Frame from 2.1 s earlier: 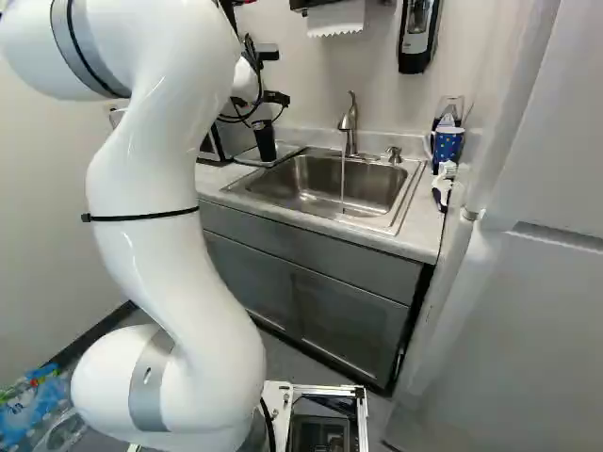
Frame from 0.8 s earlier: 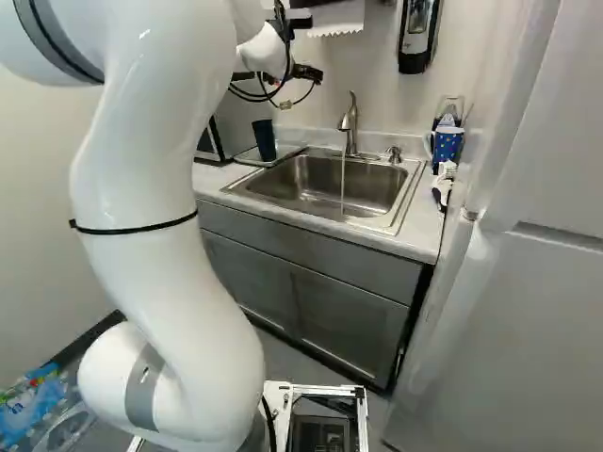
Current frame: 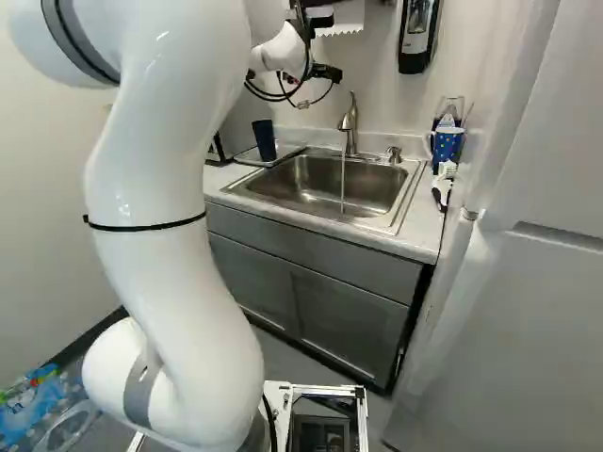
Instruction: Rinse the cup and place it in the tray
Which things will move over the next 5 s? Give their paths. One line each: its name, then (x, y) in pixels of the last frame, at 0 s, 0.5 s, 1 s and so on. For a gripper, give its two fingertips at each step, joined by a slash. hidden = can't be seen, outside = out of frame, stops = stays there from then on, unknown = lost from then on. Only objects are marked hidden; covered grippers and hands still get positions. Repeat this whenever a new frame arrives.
black robot gripper: (290, 80)/(338, 78) (301, 79)/(348, 77) (306, 79)/(354, 77) (308, 79)/(355, 78) (309, 82)/(355, 80) (309, 86)/(354, 85) (309, 90)/(354, 89) (308, 92)/(353, 92) (305, 92)/(351, 92) (299, 92)/(345, 92) (292, 94)/(338, 95)

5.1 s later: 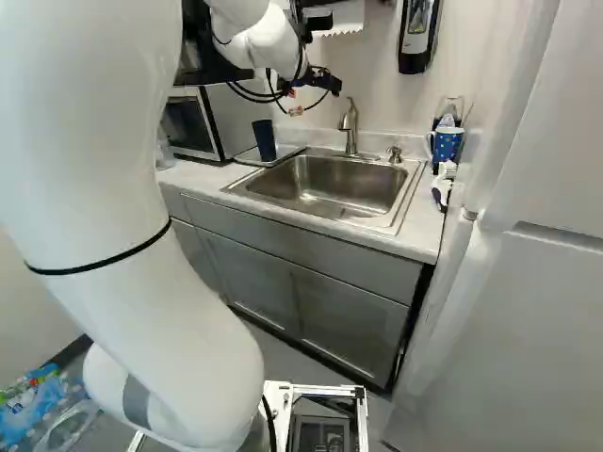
black robot gripper: (291, 94)/(336, 95) (288, 104)/(333, 105) (287, 116)/(334, 120) (291, 130)/(337, 134) (294, 139)/(340, 142) stops

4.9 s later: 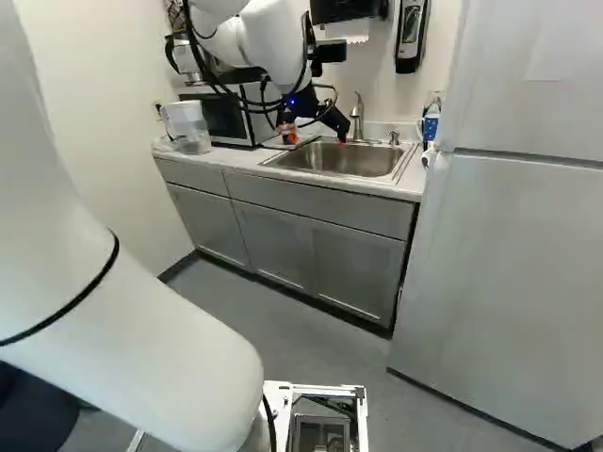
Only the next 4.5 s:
black robot gripper: (295, 142)/(341, 145) (295, 143)/(341, 145) (294, 145)/(340, 148) (289, 153)/(336, 156) (284, 163)/(329, 166) (275, 177)/(321, 180) (267, 190)/(313, 194) (261, 201)/(307, 205) (256, 209)/(303, 214) (254, 214)/(301, 219)

